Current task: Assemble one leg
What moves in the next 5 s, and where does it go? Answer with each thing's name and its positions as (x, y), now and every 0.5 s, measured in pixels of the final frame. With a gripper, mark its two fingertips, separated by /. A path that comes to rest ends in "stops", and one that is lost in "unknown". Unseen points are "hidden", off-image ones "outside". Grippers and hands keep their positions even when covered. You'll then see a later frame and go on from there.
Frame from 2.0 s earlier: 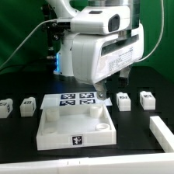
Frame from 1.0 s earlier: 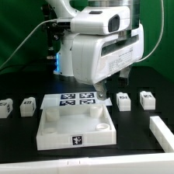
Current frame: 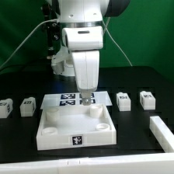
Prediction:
white square tabletop: (76, 126) (76, 126) (76, 126) (76, 126) (73, 126) (73, 126) (76, 128) (96, 133) (111, 137) (119, 140) (117, 138)
gripper: (86, 103)/(84, 93) (85, 104)/(82, 94) (77, 111)/(76, 101) (74, 117)/(74, 107) (74, 112)/(74, 111) (74, 112)/(74, 111) (75, 113)/(75, 112) (94, 115)/(94, 114) (108, 122)/(108, 121) (115, 123)/(115, 122) (115, 123)/(115, 123)

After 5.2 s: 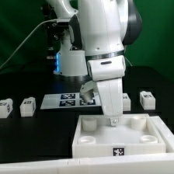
gripper: (115, 123)/(115, 123) (115, 127)/(114, 120) (115, 128)/(113, 119) (115, 128)/(114, 118) (119, 107)/(127, 99) (130, 101)/(149, 94) (140, 97)/(163, 92) (145, 96)/(168, 91) (145, 96)/(168, 91) (141, 95)/(163, 90) (152, 82)/outside

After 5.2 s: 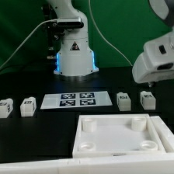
white table leg with tags: (147, 100) (147, 100) (147, 100) (147, 100) (147, 100) (147, 100) (147, 100) (148, 98) (152, 87) (153, 69) (147, 67)
gripper: (154, 85)/outside (154, 88)/outside (150, 91)/(172, 88) (143, 99)/(167, 96) (138, 104)/(161, 101) (138, 103)/(157, 101) (142, 102)/(153, 102) (142, 102)/(153, 102) (147, 89)/(158, 88) (149, 70)/(161, 69) (140, 65)/(154, 63)

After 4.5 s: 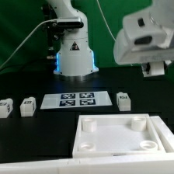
white square tabletop: (117, 140) (117, 140) (117, 140) (117, 140) (117, 140) (117, 140) (117, 140) (117, 140) (115, 139) (113, 142) (113, 142)
white table leg with tags: (153, 69) (147, 67) (156, 68) (170, 69) (172, 79) (165, 95) (154, 110) (151, 119) (149, 126) (149, 130) (149, 130)
gripper: (149, 70)/(161, 69) (140, 65)/(154, 63) (144, 66)/(158, 63) (169, 60)/outside (164, 68)/outside (165, 82)/outside (146, 99)/(162, 97) (143, 110)/(158, 108) (141, 117)/(156, 114) (141, 122)/(156, 120) (134, 123)/(162, 119)

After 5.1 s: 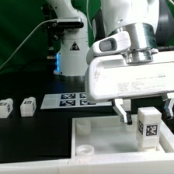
white square tabletop: (113, 142) (113, 142) (113, 142) (113, 142) (113, 142) (113, 142) (113, 142) (114, 142) (114, 142) (116, 142) (118, 140)
gripper: (133, 123)/(163, 119) (131, 123)/(165, 119) (132, 123)/(165, 118) (138, 110)/(172, 104) (136, 112)/(169, 105) (131, 120)/(165, 113) (136, 119)/(159, 114) (140, 118)/(155, 115) (142, 117)/(159, 119) (145, 117)/(160, 121) (151, 116)/(159, 124)

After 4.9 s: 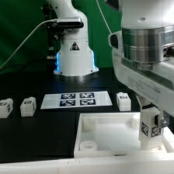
white square tabletop: (118, 139) (118, 141) (118, 141) (118, 141) (118, 141) (119, 142) (121, 142) stops
white table leg with tags: (151, 129) (152, 130) (153, 130) (153, 130) (154, 131) (155, 131) (156, 131) (156, 132) (157, 132) stops
gripper: (149, 115)/(160, 123) (150, 115)/(160, 126) (144, 114)/(172, 128) (140, 120)/outside (140, 127)/(170, 123) (147, 125)/(164, 125) (148, 125)/(164, 128) (148, 123)/(157, 130) (149, 121)/(155, 130) (149, 119)/outside (144, 123)/outside

